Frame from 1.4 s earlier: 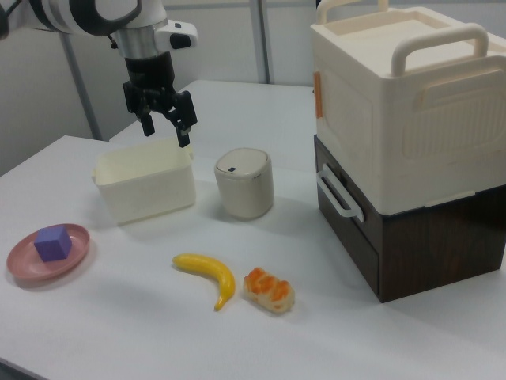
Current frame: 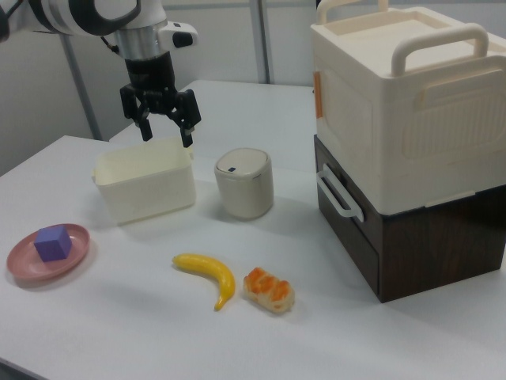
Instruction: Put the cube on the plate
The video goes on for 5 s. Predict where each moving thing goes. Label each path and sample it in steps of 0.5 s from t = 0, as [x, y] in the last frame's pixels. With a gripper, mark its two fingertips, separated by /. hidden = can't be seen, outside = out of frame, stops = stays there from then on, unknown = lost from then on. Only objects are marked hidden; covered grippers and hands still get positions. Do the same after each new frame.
purple cube: [53, 243] [53, 243] [53, 243] [53, 243] [53, 243] [53, 243] [53, 243] [53, 243] [52, 237] [52, 230] [51, 224]
gripper: [188, 145]/[151, 140] [177, 155]/[136, 152] [126, 162]/[84, 166] [63, 161]/[23, 167] [46, 188]/[9, 196] [52, 217]/[16, 228] [60, 230]/[25, 242] [65, 236]/[31, 248] [63, 245]/[41, 253] [62, 236]/[43, 242] [59, 225]/[40, 232]

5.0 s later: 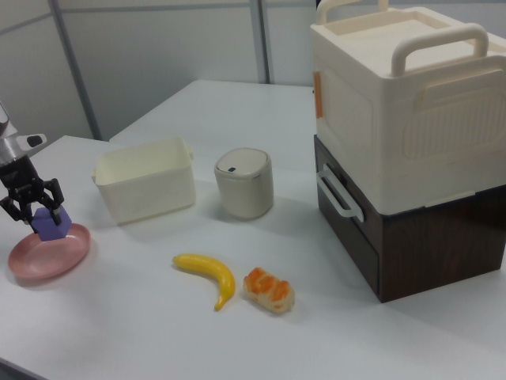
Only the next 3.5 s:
purple cube: [51, 223] [57, 242] [59, 249] stops
gripper: [59, 225]/[40, 232] [60, 223]/[28, 235] [60, 218]/[29, 229] [79, 165]/[50, 170] [130, 133]/[102, 130] [185, 144]/[153, 133] [184, 144]/[153, 131] [192, 145]/[163, 132]

